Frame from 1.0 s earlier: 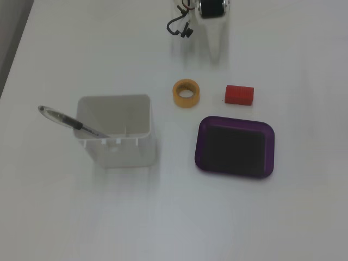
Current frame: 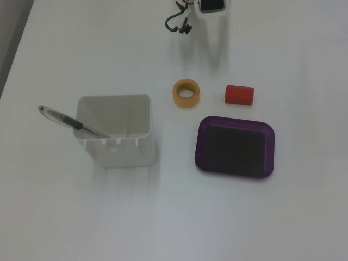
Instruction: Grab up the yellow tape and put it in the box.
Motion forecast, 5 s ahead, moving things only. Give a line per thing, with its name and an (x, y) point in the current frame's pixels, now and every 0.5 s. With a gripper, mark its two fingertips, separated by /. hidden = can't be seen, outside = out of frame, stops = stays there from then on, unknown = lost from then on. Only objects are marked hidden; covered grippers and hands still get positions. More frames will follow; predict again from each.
yellow tape roll: (186, 93) (186, 93) (186, 93) (186, 93) (186, 93) (186, 80) (185, 78) (199, 98) (213, 117) (223, 132) (222, 133)
gripper: (211, 46)/(211, 47) (189, 30)/(188, 28) (195, 62)/(198, 77) (185, 65)/(186, 81) (183, 68)/(184, 83) (183, 69)/(183, 71) (183, 69)/(183, 69) (200, 54)/(200, 54) (223, 101)/(223, 101) (226, 124)/(226, 124) (223, 125)/(223, 125)

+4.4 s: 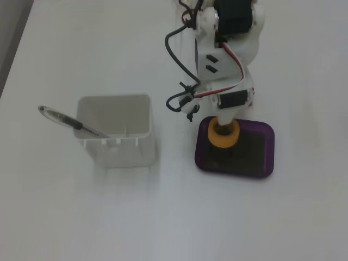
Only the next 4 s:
gripper: (224, 122)/(224, 122) (223, 126)/(223, 126) (223, 118)/(223, 121) (210, 77)/(212, 83) (202, 6)/(203, 8) (200, 31)/(201, 32) (201, 48)/(199, 51) stops

